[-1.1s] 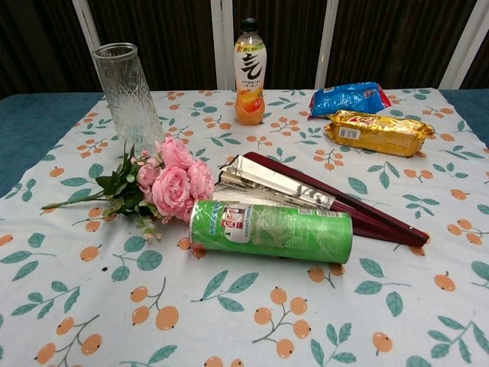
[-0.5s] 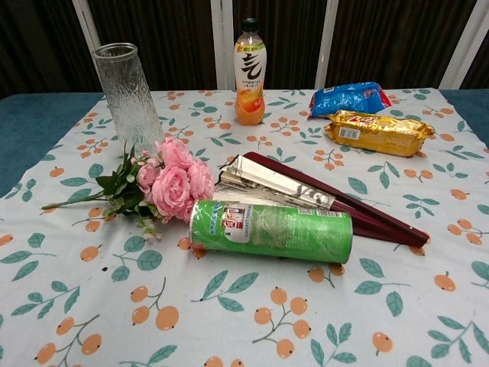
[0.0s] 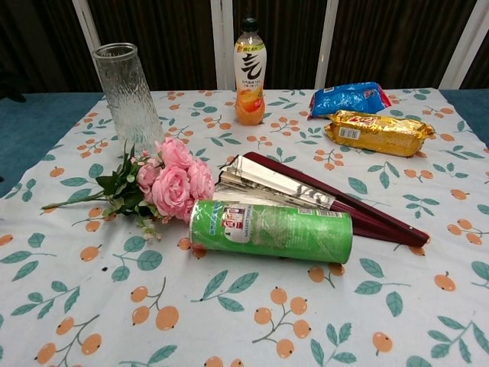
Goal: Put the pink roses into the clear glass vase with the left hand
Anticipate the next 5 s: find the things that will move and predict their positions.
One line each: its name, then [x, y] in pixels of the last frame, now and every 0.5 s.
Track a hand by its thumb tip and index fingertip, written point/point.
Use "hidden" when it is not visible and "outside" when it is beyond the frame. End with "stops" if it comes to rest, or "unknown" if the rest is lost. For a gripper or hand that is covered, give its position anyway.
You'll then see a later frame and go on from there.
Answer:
pink rose bouquet: [147, 187] [147, 187] [147, 187] [148, 189] [155, 177] [163, 113] [159, 6] [105, 7] [103, 7] [103, 12] [110, 13]
left robot hand: [2, 180]/[24, 99] [106, 205]/[125, 140] [132, 211]/[144, 151] [151, 217]/[154, 160] [165, 204]/[167, 154] [180, 177]/[182, 133] outside outside outside outside outside

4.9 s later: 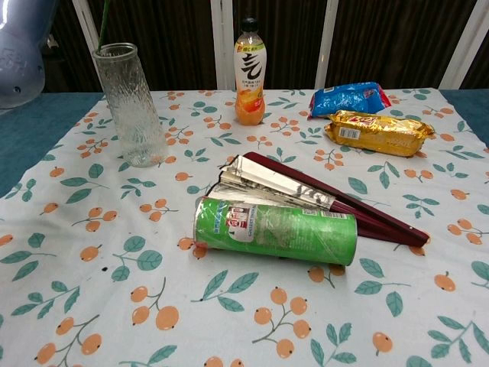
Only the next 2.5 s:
pink rose bouquet: [105, 14] [131, 9] [98, 28] [86, 38] [93, 38] [93, 38]

